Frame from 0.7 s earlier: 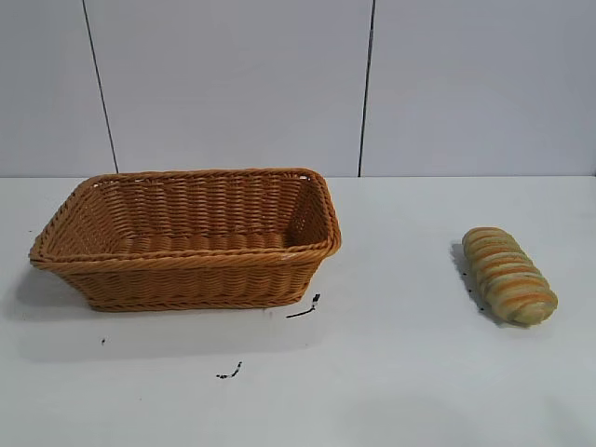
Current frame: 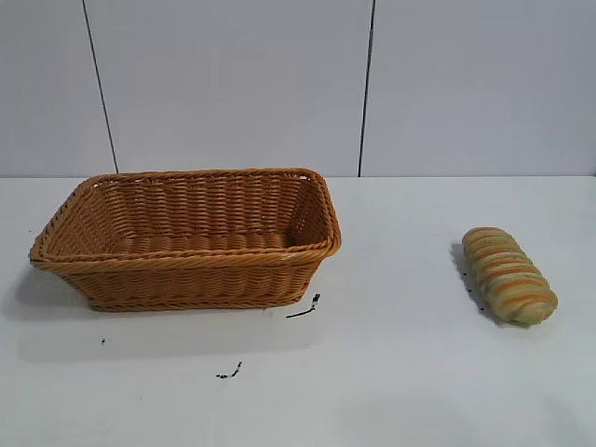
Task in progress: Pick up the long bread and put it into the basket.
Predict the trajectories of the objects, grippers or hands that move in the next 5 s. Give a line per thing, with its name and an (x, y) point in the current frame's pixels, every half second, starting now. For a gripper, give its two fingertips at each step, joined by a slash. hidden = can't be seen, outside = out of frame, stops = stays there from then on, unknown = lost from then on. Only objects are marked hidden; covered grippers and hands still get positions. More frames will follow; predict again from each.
long striped bread: (508, 275) (508, 275) (508, 275) (508, 275) (508, 275) (508, 275) (511, 276) (523, 217) (536, 154) (426, 121) (265, 110)
black robot gripper: outside outside outside outside (503, 225)/(594, 223) (473, 268)/(561, 267) (474, 285)/(546, 282) (494, 229)/(554, 222) (516, 166)/(564, 155) (412, 137)/(451, 122) (255, 129)/(287, 111)

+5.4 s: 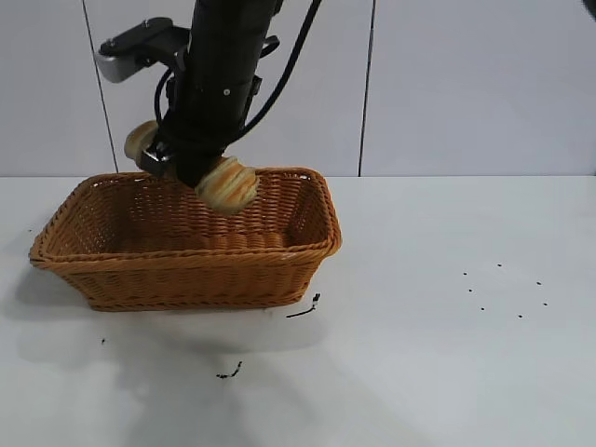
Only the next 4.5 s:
long striped bread: (191, 168) (194, 200) (193, 223) (186, 242) stops
black robot gripper: (186, 186)/(208, 169) (190, 219)/(207, 200) (185, 228)/(215, 200) (180, 175)/(242, 138) (286, 129)/(363, 109) (422, 120)/(504, 114) (493, 108)/(580, 107) (505, 96)/(594, 97) outside outside

